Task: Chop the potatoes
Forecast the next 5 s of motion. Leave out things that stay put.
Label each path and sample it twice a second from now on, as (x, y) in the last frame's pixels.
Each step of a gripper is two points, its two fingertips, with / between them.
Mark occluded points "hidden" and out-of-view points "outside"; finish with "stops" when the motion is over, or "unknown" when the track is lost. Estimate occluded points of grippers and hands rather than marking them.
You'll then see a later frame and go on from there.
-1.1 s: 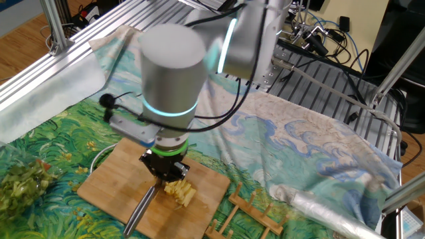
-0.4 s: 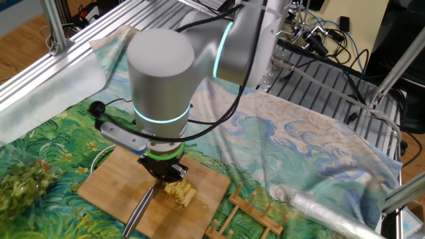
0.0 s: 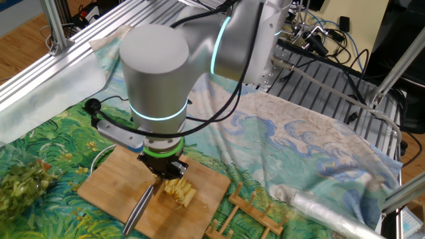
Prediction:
steel kitchen knife: (152, 190) (155, 187) (158, 184) (174, 193) (205, 198) (226, 205) (230, 216) (229, 216) (230, 214) (231, 211) (232, 210)
gripper: (165, 177)/(164, 177) (164, 173)/(163, 173) (180, 171)/(179, 170) (205, 175)/(204, 174) (228, 186)/(228, 186) (239, 197)/(239, 197) (238, 209)/(237, 209) (235, 215)/(234, 214) (233, 219)/(233, 219) stops

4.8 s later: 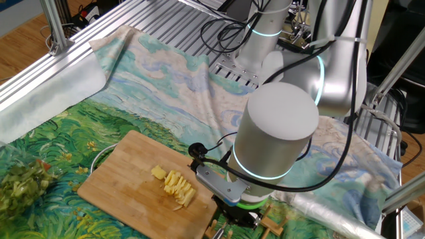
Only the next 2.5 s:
gripper: (233, 220)/(232, 220) (236, 219)/(230, 215) (240, 210)/(227, 200) (236, 188)/(223, 178) (211, 176)/(203, 172) (187, 170)/(187, 170)

